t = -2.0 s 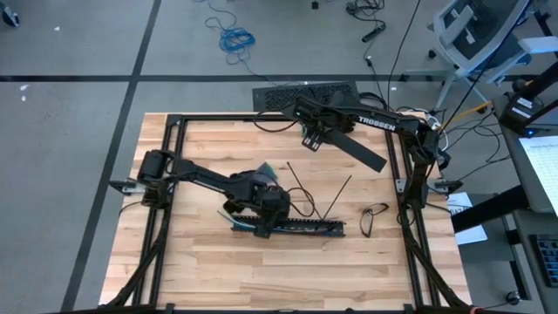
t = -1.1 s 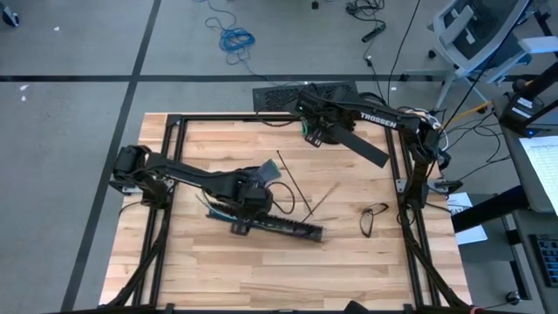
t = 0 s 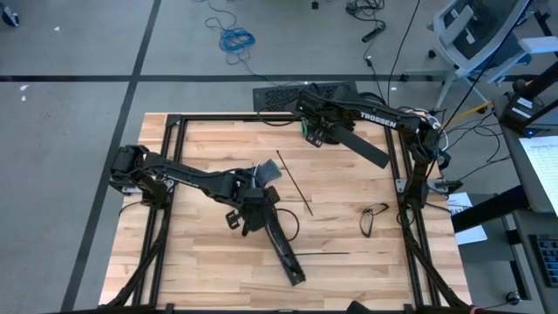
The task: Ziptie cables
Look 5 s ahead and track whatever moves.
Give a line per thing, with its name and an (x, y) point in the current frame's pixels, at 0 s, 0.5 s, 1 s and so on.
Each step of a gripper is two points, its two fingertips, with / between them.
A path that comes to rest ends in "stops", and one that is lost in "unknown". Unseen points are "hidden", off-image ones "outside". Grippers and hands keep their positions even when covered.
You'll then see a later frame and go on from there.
black slotted cable duct with wires: (275, 232) (275, 232) (275, 232) (275, 232) (275, 232) (275, 232) (271, 235) (262, 233) (258, 221) (256, 207) (255, 203)
grey and black work glove: (259, 174) (259, 174) (259, 174) (259, 174) (259, 174) (259, 174) (260, 174) (272, 176) (276, 179) (278, 183) (280, 186)
black zip tie: (317, 254) (317, 254) (317, 254) (317, 254) (317, 254) (317, 254) (301, 265) (267, 280) (239, 265) (213, 243) (197, 231)
robot's left gripper: (265, 212)/(261, 215) (274, 212)/(273, 223) (263, 211)/(273, 214) (258, 223)/(269, 221) (254, 218)/(264, 215) (256, 213)/(266, 209) (259, 211)/(260, 211) (264, 207)/(264, 207) (256, 210)/(256, 210) (257, 181)/(257, 181) (269, 191)/(269, 191)

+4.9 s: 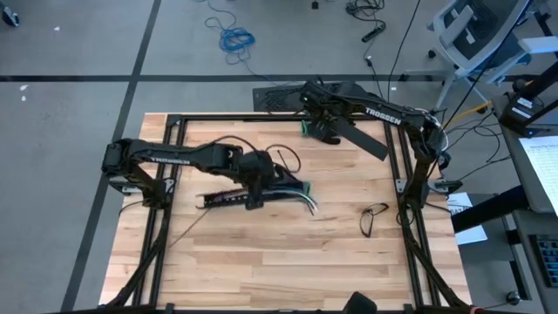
black slotted cable duct with wires: (255, 195) (254, 216) stops
flat black duct cover: (337, 126) (348, 121) (350, 121) (353, 119) (350, 132) (330, 171) (312, 202) (307, 213) (299, 216) stops
black zip tie: (192, 226) (199, 238) (202, 237) stops
robot's left gripper: (266, 184)/(266, 184) (274, 210)/(274, 210) (280, 209)/(280, 213) (294, 193)/(294, 204) (253, 126)/(256, 138) (187, 90)/(197, 101) (204, 144)/(206, 156) (212, 170)/(214, 181) (215, 168)/(218, 178) stops
robot's right gripper: (320, 124)/(328, 113) (330, 118)/(338, 107) (335, 118)/(343, 107) (335, 118)/(343, 107) (335, 129)/(341, 117) (312, 176)/(313, 163) (291, 210)/(293, 196) (292, 220)/(292, 207) (287, 222)/(287, 209) stops

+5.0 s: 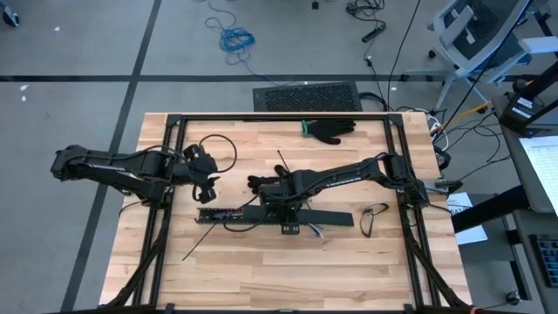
robot's left gripper: (215, 167)/(219, 177) (215, 166)/(219, 176) (215, 165)/(219, 174) (237, 179)/(239, 189) (248, 192)/(250, 202) (255, 204)/(257, 214) stops

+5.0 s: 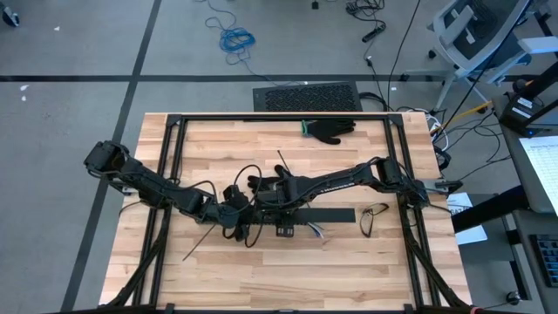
robot's left gripper: (254, 208)/(257, 218) (254, 207)/(257, 217) (254, 207)/(257, 216) (257, 210)/(260, 219) (259, 213)/(262, 222) (261, 215)/(264, 224) (261, 215)/(264, 224) (261, 213)/(265, 222) (261, 210)/(264, 219) (244, 198)/(247, 208) (218, 183)/(223, 191)
robot's right gripper: (282, 222)/(283, 208) (280, 223)/(281, 210) (279, 223)/(279, 210) (280, 223)/(280, 210) (280, 223)/(280, 210) (281, 223)/(281, 210) (280, 226)/(281, 213) (280, 225)/(279, 206) (281, 185)/(282, 163) (292, 175)/(294, 155) (300, 209)/(306, 190)

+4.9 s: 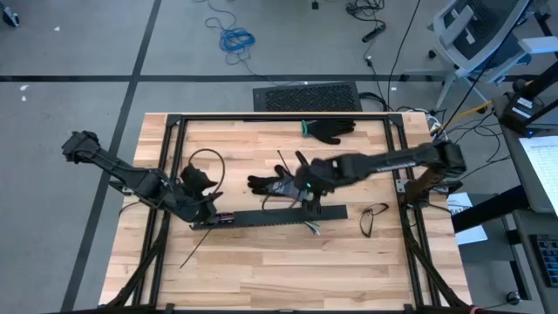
robot's left gripper: (218, 185)/(223, 193) (221, 198)/(224, 208) (204, 234)/(204, 246) (198, 206)/(199, 225) (199, 209)/(202, 227) (198, 210)/(200, 228) (199, 211)/(201, 228) (201, 212)/(202, 226) (203, 211)/(204, 223) stops
robot's right gripper: (303, 202)/(307, 183) (297, 222)/(301, 202) (297, 221)/(300, 201) (300, 221)/(301, 201) (297, 222)/(299, 202) (296, 222)/(299, 202) (295, 222)/(299, 202) (303, 216)/(308, 197) (296, 207)/(303, 189) (301, 200)/(301, 199) (302, 206)/(302, 206)

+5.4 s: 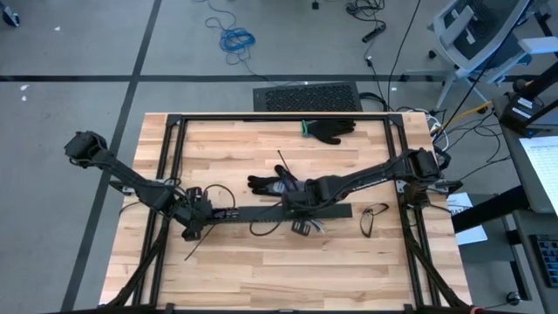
black slotted cable duct with wires: (253, 215) (254, 215) (255, 215) (258, 214) (259, 214) (262, 219) (263, 216) (263, 216) (263, 219) stops
flat black duct cover: (296, 212) (296, 212) (297, 212) (300, 210) (301, 211) (304, 220) (304, 214) (304, 214) (305, 220) stops
black zip tie: (204, 236) (205, 237) (208, 237) (212, 235) (213, 235) (214, 238) stops
robot's left gripper: (207, 211)/(207, 223) (207, 211)/(207, 224) (211, 211)/(212, 223) (213, 209)/(213, 222) (214, 210)/(214, 223) (217, 211)/(216, 224) (218, 211)/(217, 224) (218, 209)/(218, 222) (217, 213)/(216, 225) stops
robot's right gripper: (300, 212)/(300, 212) (292, 214)/(292, 214) (281, 216)/(281, 216) (279, 209)/(279, 209) (285, 212)/(285, 211) (278, 221)/(280, 209) (282, 210)/(282, 209) (286, 216)/(286, 216) (284, 215)/(284, 215) (286, 219)/(286, 219) (275, 222)/(275, 222)

